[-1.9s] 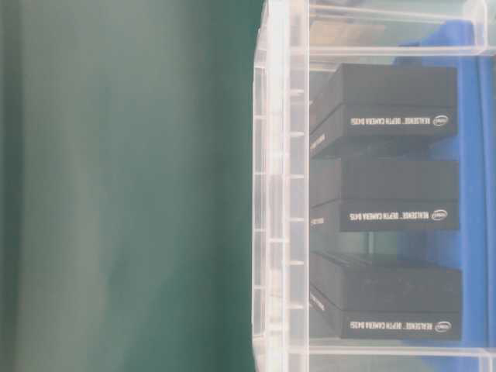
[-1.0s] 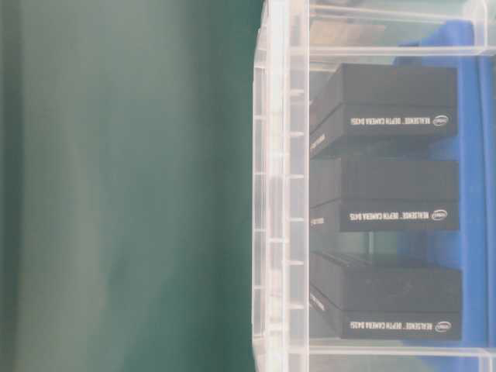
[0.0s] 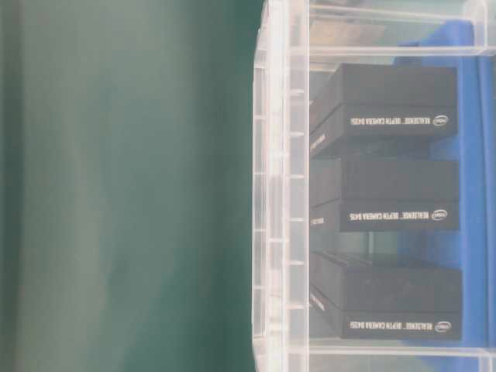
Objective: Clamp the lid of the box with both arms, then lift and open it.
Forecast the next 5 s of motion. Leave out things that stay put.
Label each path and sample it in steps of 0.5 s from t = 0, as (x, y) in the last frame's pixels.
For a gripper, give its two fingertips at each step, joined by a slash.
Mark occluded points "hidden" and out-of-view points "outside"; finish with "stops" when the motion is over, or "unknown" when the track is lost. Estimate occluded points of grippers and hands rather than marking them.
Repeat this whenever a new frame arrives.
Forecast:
right gripper: outside outside outside outside outside outside outside outside (312, 9)/(312, 2) (308, 9)/(308, 2) (295, 9)/(295, 2)

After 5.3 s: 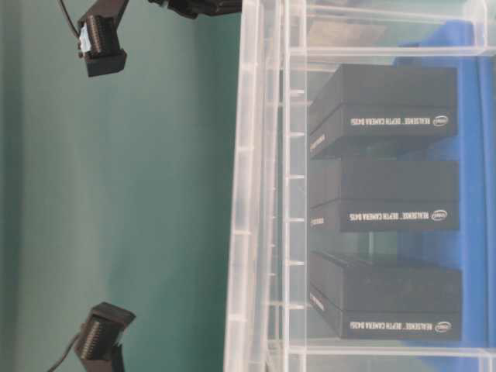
clear plastic box lid: (253, 187) (218, 188) (236, 130) (267, 53) (283, 25) (291, 23) stops
right gripper: (284, 9)/(284, 2) (253, 10)/(253, 2) (201, 41)/(204, 31) (177, 60)/(183, 49) (169, 37)/(175, 26) outside outside outside outside outside outside

